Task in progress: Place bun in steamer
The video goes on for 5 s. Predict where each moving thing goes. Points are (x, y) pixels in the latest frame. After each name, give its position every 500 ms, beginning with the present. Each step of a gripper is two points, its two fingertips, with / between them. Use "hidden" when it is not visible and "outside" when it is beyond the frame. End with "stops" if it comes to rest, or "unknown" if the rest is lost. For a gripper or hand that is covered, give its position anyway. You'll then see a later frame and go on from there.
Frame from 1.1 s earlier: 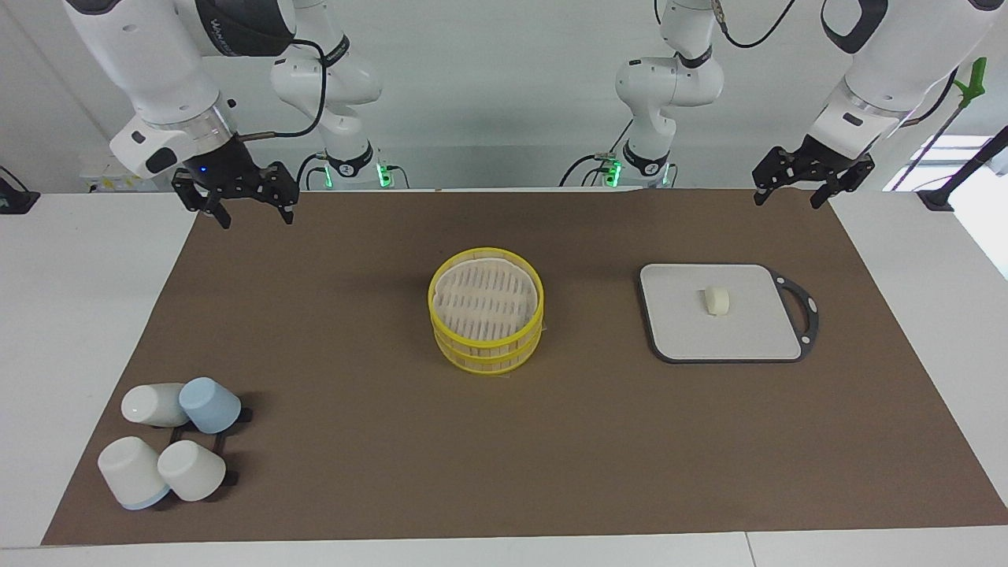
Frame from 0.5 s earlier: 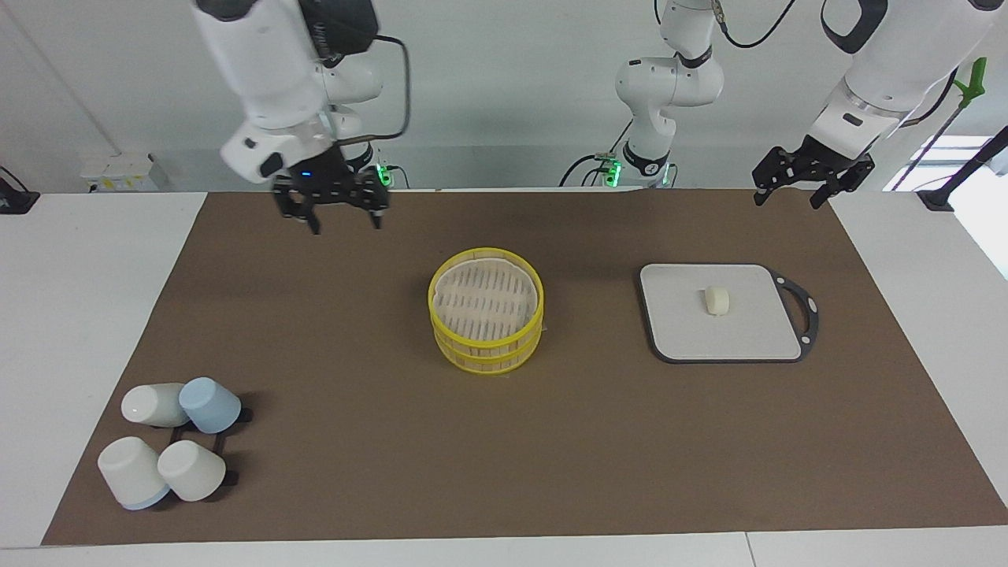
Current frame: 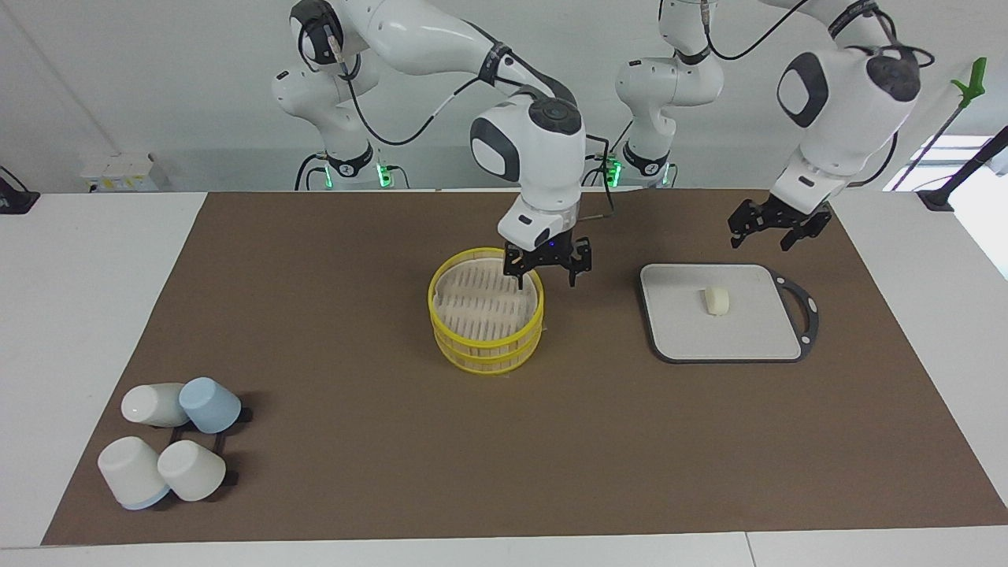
yellow-rimmed bamboo steamer lid: (487, 301) (487, 301) (484, 299) (389, 287) (243, 275) (228, 278) (227, 277) (253, 277) (397, 277) (480, 285) (483, 298)
small white bun: (717, 299) (717, 299) (717, 299) (714, 298) (636, 295) (513, 303) (490, 312) (490, 312) (490, 312) hidden hidden
robot's left gripper: (734, 248)/(780, 250) (696, 285)/(736, 291) (697, 296)/(735, 302) (708, 299)/(719, 301) (635, 300)/(648, 298) (483, 305)/(496, 303) (474, 316)/(500, 312) (573, 273)/(617, 264) (736, 227)/(784, 223) (754, 218)/(805, 216) (758, 208)/(811, 206)
robot's right gripper: (522, 290)/(569, 287) (515, 306)/(557, 305) (536, 300)/(541, 299) (396, 278)/(400, 278) (313, 261)/(318, 261) (294, 266)/(299, 265) (296, 264)/(301, 263) (306, 267)/(311, 266) (502, 259)/(507, 258) (536, 293)/(540, 292) (538, 297)/(542, 297)

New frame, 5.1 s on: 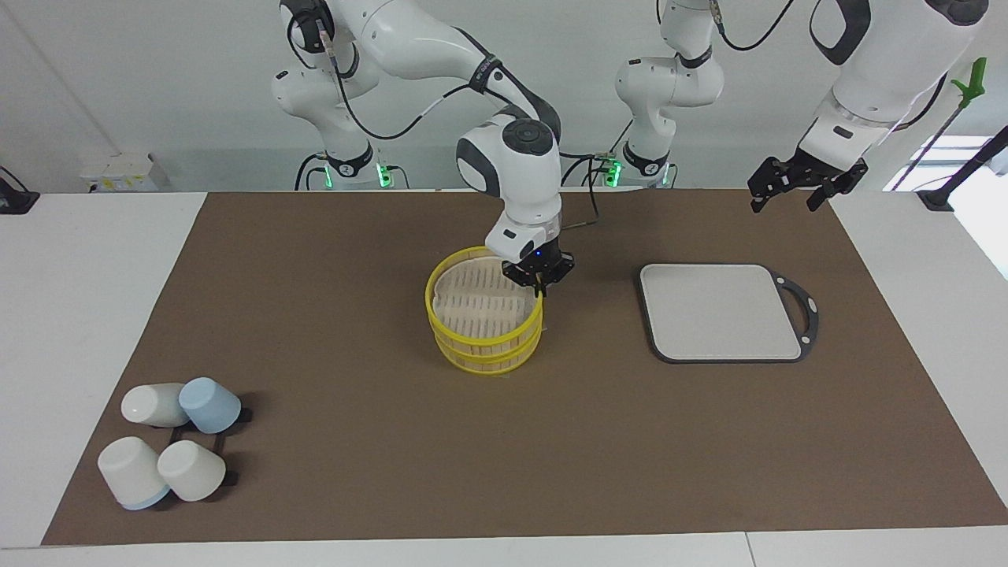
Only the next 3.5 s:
robot's right gripper: (538, 298)/(542, 298) (539, 300)/(543, 300) (535, 300)/(546, 299) (485, 285)/(534, 285) (277, 233)/(333, 235) (267, 225)/(322, 225) (258, 228)/(314, 228) (252, 226)/(309, 226)

